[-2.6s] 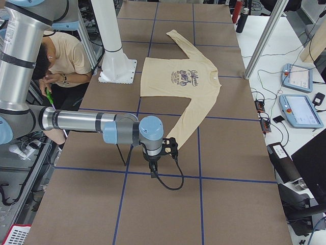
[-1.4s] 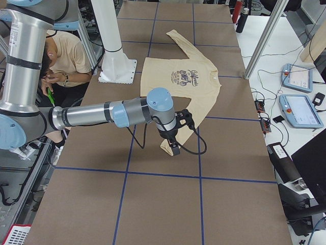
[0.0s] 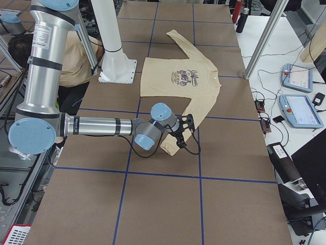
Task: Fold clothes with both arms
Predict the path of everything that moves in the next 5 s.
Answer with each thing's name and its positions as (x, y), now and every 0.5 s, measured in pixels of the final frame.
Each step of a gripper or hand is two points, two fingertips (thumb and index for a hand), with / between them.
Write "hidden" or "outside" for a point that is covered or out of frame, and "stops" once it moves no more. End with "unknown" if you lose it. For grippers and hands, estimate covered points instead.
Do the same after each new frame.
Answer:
pale yellow long-sleeved shirt: (184, 83) (184, 83) (184, 83) (184, 83) (184, 83) (184, 83) (184, 83) (184, 82) (184, 80) (183, 78) (183, 77)
robot's right gripper: (183, 132)/(185, 145) (179, 142)/(181, 152) (172, 148)/(173, 156) (172, 148)/(173, 156) (174, 149)/(175, 156) (173, 151)/(174, 157) (174, 152)/(174, 152) (180, 135)/(180, 135) (199, 98)/(199, 98) (208, 62)/(208, 62) (205, 48)/(205, 48)

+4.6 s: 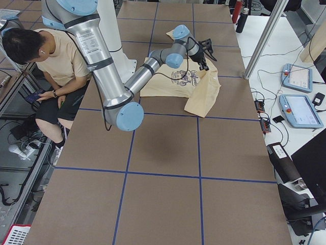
robot's left gripper: outside outside outside outside outside outside/(184, 4) (186, 11)/(182, 16) (182, 20)/(179, 24) (179, 26)/(178, 28) (175, 30)/(174, 32) (175, 31)/(174, 33)
robot's right gripper: (207, 58)/(207, 58) (204, 46)/(204, 46) (201, 41)/(201, 41) (202, 32)/(201, 37) (209, 31)/(207, 39) (208, 45)/(208, 53) (198, 68)/(201, 79) (186, 95)/(191, 107) (182, 99)/(186, 112) stops

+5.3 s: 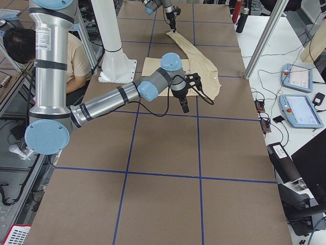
robot's left gripper: (175, 31)/(174, 33) (174, 32)/(174, 33) (174, 31)/(174, 31) (177, 28)/(177, 28) (185, 28)/(185, 28) (196, 38)/(196, 38) (200, 59)/(200, 59) (199, 74)/(200, 75) (198, 72)/(202, 78) (195, 67)/(197, 72) (181, 53)/(180, 57)
robot's right gripper: (183, 98)/(187, 112) (183, 98)/(187, 111) (183, 98)/(187, 111) (183, 98)/(187, 111) (183, 99)/(187, 112) (183, 98)/(187, 112) (183, 98)/(187, 112) (183, 99)/(187, 112) (184, 98)/(188, 112) (184, 92)/(186, 105) (174, 83)/(174, 95)

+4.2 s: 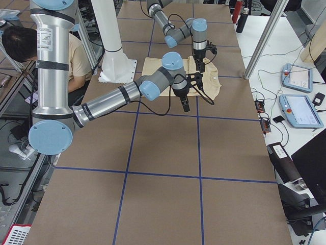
hand on the left: outside outside (40, 93)/(37, 102) (38, 93)/(36, 101) (35, 91)/(35, 101) (35, 89)/(34, 100) (37, 88)/(37, 100) outside outside outside outside
robot's left gripper: (198, 71)/(201, 77) (191, 62)/(192, 67) (173, 48)/(171, 53) (158, 50)/(156, 55) (150, 54)/(149, 58) (148, 57)/(148, 59) stops
robot's right gripper: (184, 97)/(188, 110) (181, 88)/(182, 101) (168, 81)/(168, 93) (154, 83)/(154, 93) (151, 82)/(150, 92) (151, 82)/(151, 92) (151, 82)/(151, 92) (151, 82)/(151, 92) (151, 82)/(150, 92) (149, 84)/(148, 94) (147, 90)/(146, 97)

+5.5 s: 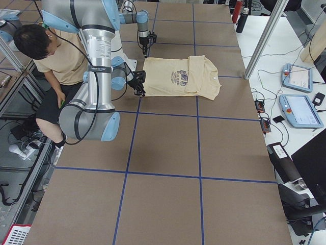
pale yellow long-sleeved shirt: (181, 77) (181, 77) (181, 77) (181, 77) (180, 77) (174, 74) (168, 72) (164, 71) (170, 73) (173, 74) (175, 75)
hand on the left: outside outside outside outside (53, 87)/(54, 90) (53, 84)/(53, 87) (53, 81)/(53, 84) (53, 78)/(52, 82) (53, 77)/(52, 81) (53, 76)/(51, 81) (52, 76)/(49, 80)
hand on the right: (64, 102)/(60, 108) (64, 102)/(60, 108) (58, 94)/(55, 100) (53, 85)/(49, 91) (49, 78)/(45, 84) (50, 76)/(46, 81) (51, 75)/(46, 78) (52, 74)/(47, 76) (52, 75)/(48, 76) (53, 75)/(49, 76) (55, 75)/(51, 76)
robot's left gripper: (146, 58)/(146, 58) (146, 58)/(146, 58) (146, 58)/(146, 58) (146, 57)/(146, 58) (146, 57)/(146, 57) (144, 52)/(144, 52) (137, 33)/(137, 33) (139, 36)/(139, 36) (158, 40)/(158, 40) (169, 36)/(169, 36) (181, 46)/(181, 46)
robot's right gripper: (144, 94)/(144, 96) (143, 94)/(143, 97) (143, 94)/(142, 97) (142, 95)/(142, 96) (142, 94)/(142, 94) (142, 81)/(142, 81) (131, 66)/(131, 66) (135, 66)/(135, 66) (159, 68)/(159, 68) (173, 64)/(173, 64) (186, 75)/(186, 75)

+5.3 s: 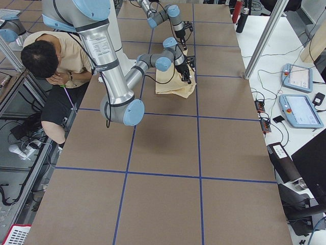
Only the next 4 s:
pale yellow long-sleeved shirt: (176, 75) (176, 76) (176, 77) (176, 77) (176, 77) (176, 77) (176, 76) (175, 75) (187, 67)
hand on the left: (52, 76)/(48, 80) (53, 78)/(49, 82) (53, 79)/(50, 84) (53, 79)/(50, 84) (52, 78)/(51, 84) stops
hand on the right: (56, 75)/(51, 76) (56, 77)/(52, 79) (56, 75)/(55, 76) (56, 67)/(60, 66) (55, 60)/(63, 57) (51, 56)/(54, 50) (45, 65)/(41, 63) (51, 66)/(46, 64) (52, 65)/(46, 64)
robot's left gripper: (185, 50)/(185, 50) (189, 51)/(189, 51) (189, 48)/(189, 51) (182, 44)/(181, 49) (166, 53)/(165, 57) (161, 58)/(160, 60) (161, 59)/(160, 59) (170, 55)/(170, 55) (195, 49)/(195, 49)
robot's right gripper: (190, 83)/(190, 83) (192, 88)/(192, 88) (194, 86)/(193, 88) (193, 81)/(194, 88) (192, 81)/(193, 90) stops

